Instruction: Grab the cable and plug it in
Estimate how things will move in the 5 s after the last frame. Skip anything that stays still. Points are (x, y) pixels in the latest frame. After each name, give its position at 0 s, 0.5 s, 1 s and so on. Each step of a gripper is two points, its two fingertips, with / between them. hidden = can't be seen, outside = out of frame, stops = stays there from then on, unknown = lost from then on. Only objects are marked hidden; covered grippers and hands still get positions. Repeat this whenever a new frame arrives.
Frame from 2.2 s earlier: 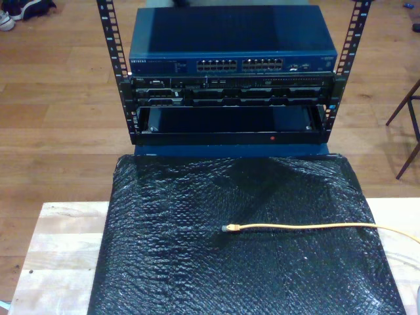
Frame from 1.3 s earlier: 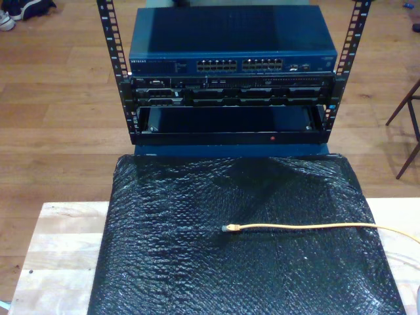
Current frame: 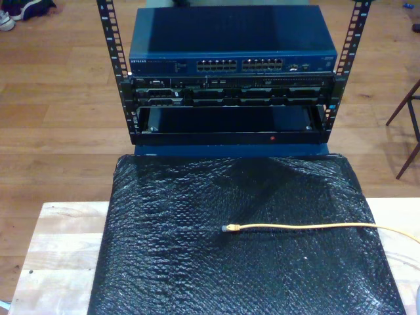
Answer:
robot's left gripper: outside outside outside outside outside outside outside (45, 314)/outside (64, 311)/outside (80, 300)/outside (84, 298)/outside

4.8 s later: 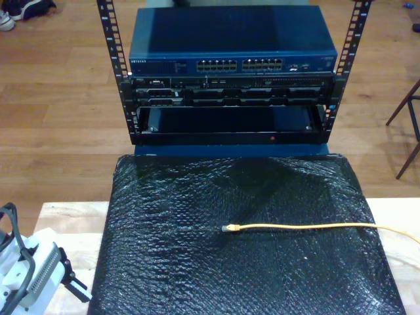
robot's left gripper: (82, 300)/outside (84, 297)/outside (86, 295)/outside (96, 286)/outside (115, 271)/(99, 312) (116, 260)/(104, 297) stops
robot's right gripper: outside (415, 195)/(403, 155) (338, 190)/(330, 153) (290, 215)/(283, 180) (266, 223)/(262, 187) (258, 234)/(256, 198) (248, 243)/(245, 208) (248, 235)/(248, 206) (244, 235)/(246, 210) (244, 232)/(244, 213) (244, 230)/(245, 216)

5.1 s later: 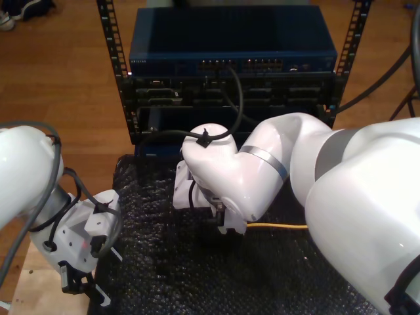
yellow ethernet cable: (320, 226) (320, 225) (320, 223) (323, 216) (325, 208) (327, 205) (330, 206) (333, 207) (333, 206) (339, 205) (337, 205)
robot's left gripper: (116, 261)/(104, 298) (116, 261)/(105, 297) (116, 261)/(104, 297) (116, 261)/(104, 298) (123, 243)/(112, 279) (134, 213)/(124, 249) (175, 180)/(170, 215) (200, 164)/(195, 200) (216, 140)/(211, 177) (222, 140)/(217, 177) (224, 145)/(219, 176)
robot's right gripper: (244, 229)/(245, 216) (244, 225)/(245, 216) (245, 222)/(245, 217) (245, 208)/(245, 203) (247, 189)/(247, 184) (258, 188)/(258, 183) (268, 174)/(268, 169) (269, 181)/(269, 176) (261, 171)/(261, 166) (254, 167)/(254, 162) (245, 168)/(245, 163)

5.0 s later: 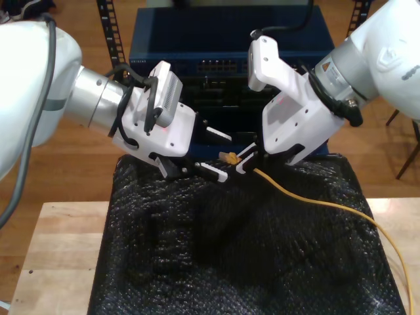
yellow ethernet cable: (337, 205) (336, 204) (337, 203) (337, 204) (337, 205) (337, 205) (337, 205) (337, 205) (337, 205) (332, 202) (318, 199)
robot's left gripper: (224, 145)/(219, 176) (230, 144)/(226, 172) (220, 143)/(217, 168) (222, 145)/(219, 168) (223, 147)/(220, 166) (226, 147)/(224, 161) (226, 150)/(224, 160) (226, 154)/(225, 158) (223, 151)/(222, 155) (218, 152)/(218, 155) (196, 139)/(196, 142)
robot's right gripper: (245, 168)/(245, 163) (244, 164)/(244, 159) (251, 160)/(251, 155) (250, 162)/(250, 157) (249, 163)/(250, 158) (249, 165)/(249, 160) (249, 165)/(250, 160) (249, 165)/(249, 160) (254, 170)/(252, 138) (255, 155)/(253, 114) (261, 154)/(255, 103)

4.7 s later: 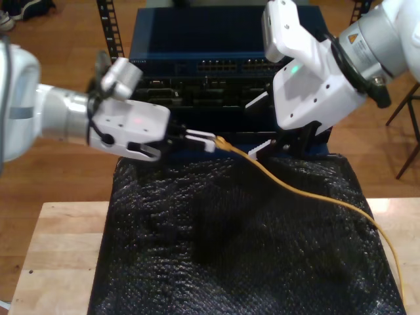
yellow ethernet cable: (324, 198) (314, 200) (307, 198) (303, 191) (300, 186) (298, 189) (299, 189) (300, 186) (302, 184) stops
robot's left gripper: (206, 143)/(206, 146) (199, 145)/(197, 147) (198, 148)/(196, 149) (194, 141)/(191, 141) (190, 134)/(187, 135) (188, 137)/(184, 137) (186, 139)/(182, 139) (185, 141)/(181, 140) (183, 141)/(179, 140) stops
robot's right gripper: (256, 155)/(254, 112) (254, 151)/(246, 97) (241, 149)/(234, 92) (234, 154)/(225, 94) (223, 148)/(215, 90) (213, 149)/(205, 101) (209, 147)/(202, 111) (208, 139)/(204, 115) (202, 142)/(198, 118) (202, 140)/(198, 117) (198, 138)/(195, 115)

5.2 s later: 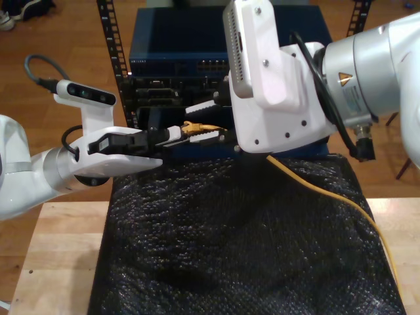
yellow ethernet cable: (303, 183) (304, 180) (305, 178) (307, 176) (310, 172) (313, 169) (329, 151) (347, 146) (355, 163) (357, 185) (358, 196)
robot's left gripper: (180, 141)/(175, 140) (180, 141)/(175, 140) (181, 141)/(176, 140) (180, 141)/(175, 140) (180, 141)/(175, 140) (186, 139)/(156, 132) (191, 131)/(159, 123) (168, 119)/(150, 118) (152, 141)/(145, 150) (104, 166)/(100, 184) (63, 191)/(46, 223)
robot's right gripper: (198, 137)/(195, 116) (198, 136)/(195, 118) (197, 135)/(195, 120) (197, 134)/(195, 120) (196, 132)/(195, 123) (196, 132)/(195, 124) (212, 102)/(212, 94) (264, 97)/(265, 90) (294, 140)/(295, 134) (306, 177)/(307, 172) (307, 194)/(307, 189)

